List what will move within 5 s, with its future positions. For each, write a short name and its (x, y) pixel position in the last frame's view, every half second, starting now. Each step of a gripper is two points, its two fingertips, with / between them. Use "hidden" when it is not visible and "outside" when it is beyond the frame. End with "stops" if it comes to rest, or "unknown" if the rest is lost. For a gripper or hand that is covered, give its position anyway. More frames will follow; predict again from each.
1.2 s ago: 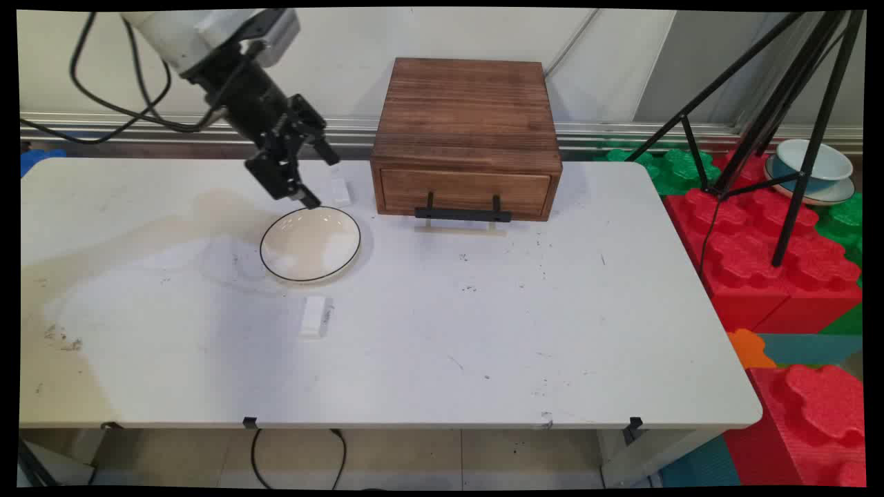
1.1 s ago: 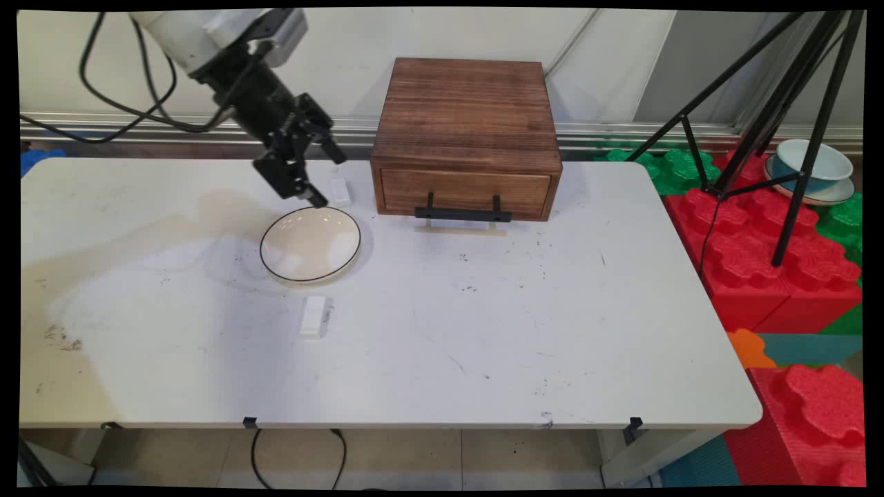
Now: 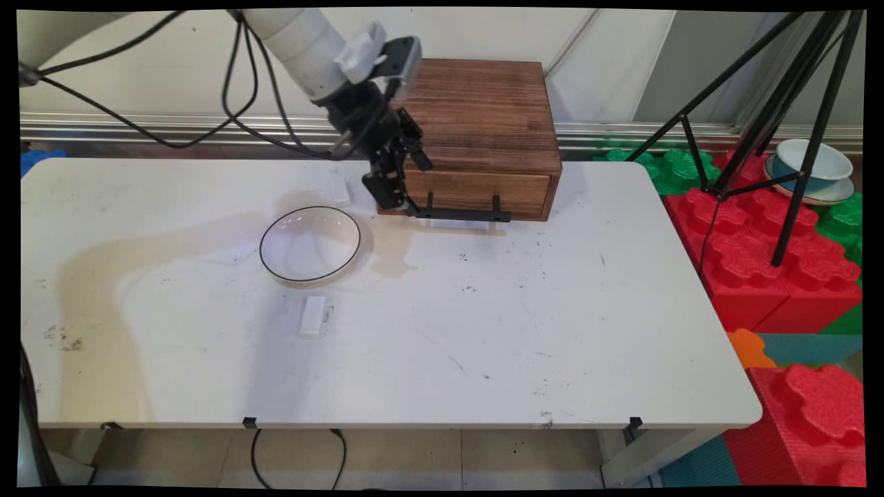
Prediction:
wooden drawer with black handle: (464, 192) (464, 192) (464, 192) (464, 192) (464, 192) (464, 192) (464, 193) (464, 195) (464, 200) (465, 206) (466, 211)
black robot gripper: (414, 213)/(428, 167) (431, 220)/(444, 176) (439, 226)/(452, 184) (441, 235)/(452, 193) (443, 243)/(454, 202) (446, 250)/(457, 209) (449, 254)/(459, 214) (452, 259)/(461, 219) (453, 269)/(462, 227) (454, 280)/(462, 237) (454, 292)/(463, 248)

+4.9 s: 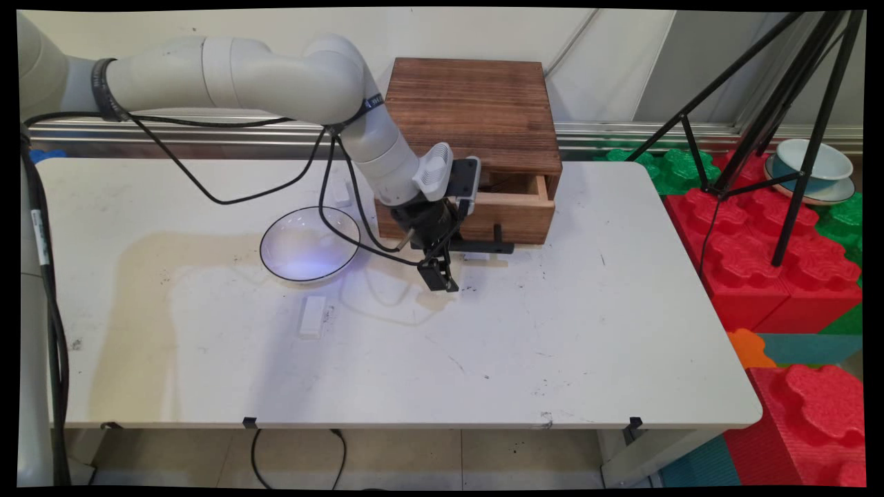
wooden drawer with black handle: (466, 210) (466, 216) (466, 221) (466, 227) (466, 233) (466, 238) (466, 242) (466, 245) (466, 249) (466, 255) (466, 260)
black robot gripper: (454, 289)/(463, 244) (454, 303)/(463, 257) (454, 318)/(463, 270) (454, 332)/(463, 283) (454, 346)/(463, 295) (454, 360)/(464, 307) (455, 366)/(465, 313) (456, 373)/(466, 320) (456, 383)/(466, 329) (456, 397)/(466, 340) (455, 408)/(466, 349)

